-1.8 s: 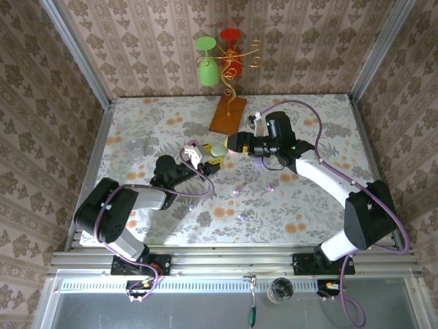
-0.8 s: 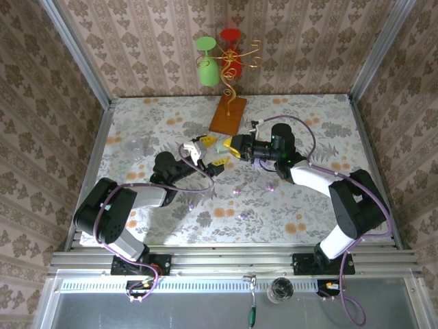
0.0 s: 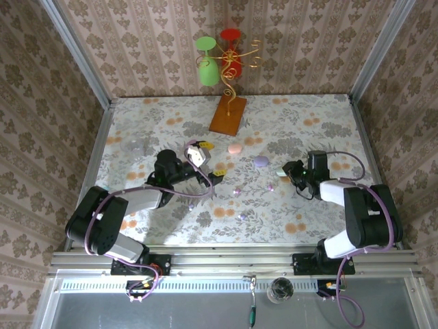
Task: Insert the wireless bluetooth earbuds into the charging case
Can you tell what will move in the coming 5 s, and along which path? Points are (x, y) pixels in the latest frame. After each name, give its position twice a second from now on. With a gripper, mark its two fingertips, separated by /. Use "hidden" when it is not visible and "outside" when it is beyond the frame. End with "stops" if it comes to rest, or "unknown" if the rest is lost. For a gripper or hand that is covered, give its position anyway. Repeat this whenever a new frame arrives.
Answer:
magenta charging case: (192, 145) hidden hidden (192, 145) (192, 145) (192, 145) hidden (196, 138) (205, 139) (217, 141) (217, 140)
robot's left gripper: (215, 147)/(226, 169) (205, 138)/(220, 155) (190, 132)/(208, 146) (187, 135)/(202, 147) (188, 141)/(199, 150) (189, 144)/(198, 150) (189, 145)/(196, 149) (188, 135)/(195, 132) (209, 136)/(209, 130) (217, 139)/(217, 133) (217, 139)/(217, 133)
robot's right gripper: (284, 168)/(286, 172) (289, 163)/(300, 173) (268, 157)/(285, 161) (262, 160)/(278, 163) (263, 161)/(280, 163) (264, 160)/(280, 163) (263, 161)/(279, 163) (242, 159)/(257, 155) (218, 162)/(233, 152) (211, 149)/(225, 138) (213, 143)/(223, 135)

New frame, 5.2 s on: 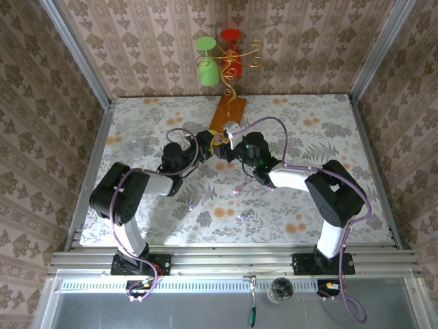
magenta charging case: (218, 139) (218, 135) (235, 137) (242, 141) (226, 149) (220, 149) (219, 149) (217, 151) (217, 156) stops
robot's left gripper: (217, 139)/(217, 133) (214, 140)/(213, 129) (191, 125)/(204, 125) (201, 133)/(216, 151) (219, 142)/(224, 166) (222, 146)/(224, 160) (222, 148)/(224, 157) (218, 148)/(220, 157) (219, 158)/(222, 166) stops
robot's right gripper: (213, 141)/(221, 135) (216, 139)/(220, 136) (236, 140)/(240, 140) (245, 142)/(247, 144) (226, 148)/(225, 151) (222, 147)/(221, 151) (222, 148)/(222, 151) (234, 136)/(235, 144) (226, 162)/(238, 151) (223, 163)/(236, 147) (223, 162)/(236, 147)

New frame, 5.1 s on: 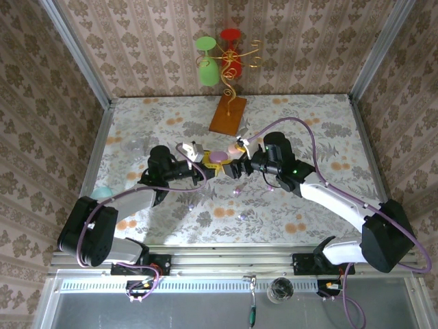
magenta charging case: (218, 157) (219, 158) (215, 154) (211, 150) (210, 151) (208, 151) (208, 151) (207, 151) (207, 151) (207, 150) (217, 154)
robot's left gripper: (219, 158)/(221, 165) (220, 161)/(223, 168) (215, 155)/(217, 162) (212, 152)/(215, 159) (210, 153)/(213, 160) (209, 153)/(212, 160) (209, 154)/(212, 161) (208, 154)/(211, 161) (208, 154)/(211, 161) (208, 153)/(211, 160) (216, 156)/(219, 163)
robot's right gripper: (223, 161)/(236, 146) (221, 147)/(236, 134) (233, 145)/(247, 134) (262, 163)/(274, 167) (264, 179)/(273, 178) (268, 183)/(274, 182) (268, 184)/(274, 183) (269, 186)/(274, 184) (269, 189)/(274, 187) (265, 183)/(269, 182) (247, 163)/(250, 164)

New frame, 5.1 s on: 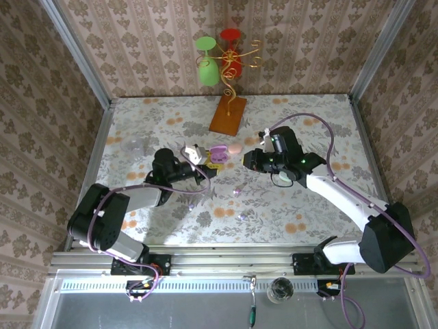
magenta charging case: (219, 155) (222, 155) (222, 154) (222, 154) (221, 153) (214, 149) (207, 145) (205, 144) (208, 146) (209, 147) (210, 149)
magenta earbud: hidden (224, 155) (218, 154) (218, 154) (217, 154) (210, 151) (204, 148) (202, 147) (204, 149) (206, 150) (207, 152)
robot's left gripper: (219, 157)/(222, 164) (222, 156)/(225, 163) (223, 156)/(226, 163) (224, 155)/(227, 163) (223, 154)/(227, 161) (223, 155)/(227, 162) (207, 147)/(211, 154) (205, 145)/(210, 152) (209, 148)/(213, 155) (209, 149)/(213, 155) (211, 151)/(215, 158)
robot's right gripper: (243, 161)/(246, 161) (226, 154)/(228, 155) (219, 153)/(221, 153) (218, 153)/(220, 153) (219, 154)/(222, 154) (220, 153)/(228, 154) (237, 159)/(247, 161) (242, 181)/(248, 184) (237, 186)/(243, 189) stops

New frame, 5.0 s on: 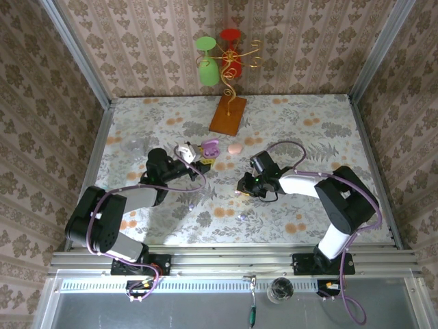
magenta charging case: (210, 149) (212, 153) (215, 157) (217, 160) (218, 162) (219, 162) (219, 160) (218, 159) (217, 159) (216, 157) (216, 155)
magenta earbud: (207, 152) (209, 156) (211, 160) (213, 163) (214, 164) (215, 164) (215, 163) (214, 162) (213, 162) hidden hidden
magenta earbud: (237, 191) hidden hidden hidden hidden hidden hidden (221, 162) (221, 162) hidden hidden
robot's left gripper: (211, 151)/(214, 158) (213, 160)/(217, 167) (215, 162)/(218, 169) (215, 162)/(218, 169) (217, 164)/(220, 171) (218, 164)/(220, 172) (218, 163)/(220, 171) (217, 161)/(220, 168) (216, 161)/(219, 169) (216, 159)/(219, 166) (215, 153)/(219, 160)
robot's right gripper: (238, 189)/(242, 190) (235, 173)/(239, 173) (231, 166)/(234, 164) (222, 161)/(225, 158) (222, 163)/(225, 160) (224, 165)/(227, 162) (220, 165)/(227, 159) (221, 149)/(232, 145) (217, 146)/(229, 143) (222, 156)/(234, 154) (224, 152)/(233, 155)

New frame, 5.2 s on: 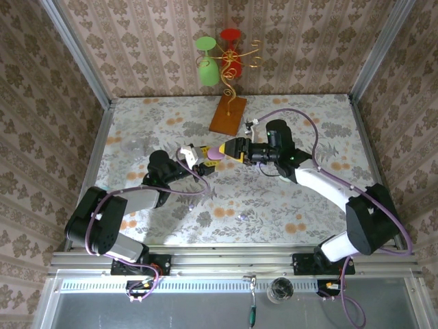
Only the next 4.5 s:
magenta charging case: (216, 154) (216, 154) (216, 153) (246, 156) (246, 164) (237, 168) (232, 169) stops
robot's left gripper: (216, 152)/(219, 159) (217, 152)/(220, 160) (214, 148)/(221, 164) (203, 146)/(215, 168) (200, 147)/(212, 169) (199, 148)/(212, 169) (197, 147)/(211, 168) (198, 147)/(211, 167) (197, 146)/(210, 166) (194, 149)/(209, 168)
robot's right gripper: (220, 150)/(227, 154) (218, 152)/(221, 154) (221, 150)/(223, 152) (248, 155)/(251, 157) (251, 165)/(255, 167) (239, 165)/(242, 168) (238, 163)/(250, 167) (243, 147)/(263, 146) (247, 165)/(263, 162) (251, 161)/(265, 160)

